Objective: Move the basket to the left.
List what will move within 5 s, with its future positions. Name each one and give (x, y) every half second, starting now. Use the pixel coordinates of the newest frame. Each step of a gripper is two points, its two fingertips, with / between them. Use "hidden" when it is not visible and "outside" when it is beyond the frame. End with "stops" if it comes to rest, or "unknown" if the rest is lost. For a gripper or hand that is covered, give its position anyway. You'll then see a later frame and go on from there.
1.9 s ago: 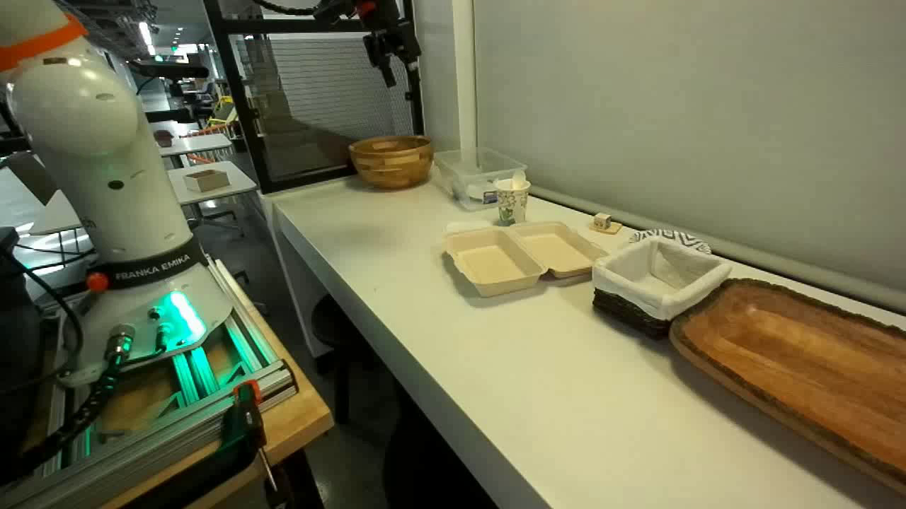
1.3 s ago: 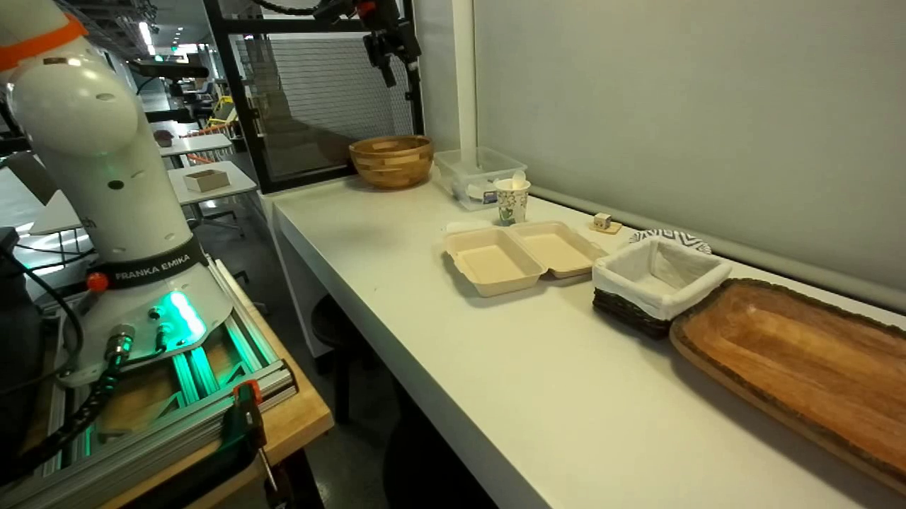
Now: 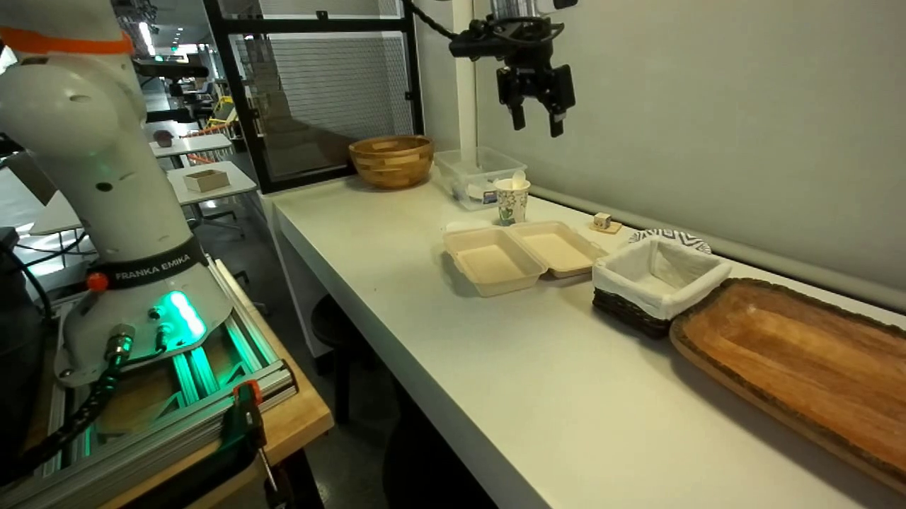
dark wicker basket with white liner: (658, 286) (658, 286) (658, 286) (658, 286) (658, 286) (658, 286) (658, 286) (656, 279) (663, 250) (688, 234) (707, 245)
gripper: (558, 136)/(522, 130) (608, 162)/(569, 155) (616, 161)/(577, 154) (634, 192)/(595, 182) (644, 225)/(605, 211) (648, 246)/(609, 230) (642, 263)/(613, 250) (634, 262)/(625, 258) (636, 235)/(630, 232) (667, 208)/(659, 207) (682, 234)/(674, 232)

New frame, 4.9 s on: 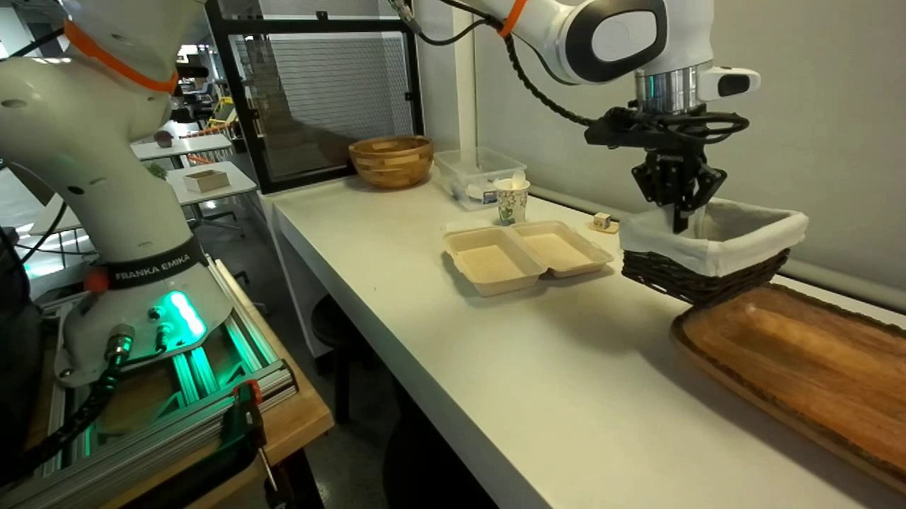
dark wicker basket with white liner: (712, 250) (695, 230) (658, 206) (620, 180) (577, 155) (504, 132) (454, 119) (449, 135) (425, 164) (413, 185) (406, 197)
gripper: (681, 231)/(673, 229) (667, 216)/(658, 215) (614, 180)/(607, 179) (573, 163)/(566, 163) (549, 150)/(542, 151) (469, 129)/(463, 129) (423, 112)/(418, 112) (419, 130)/(414, 130) (396, 160)/(392, 159) (389, 177)/(384, 177) (392, 169)/(373, 166)

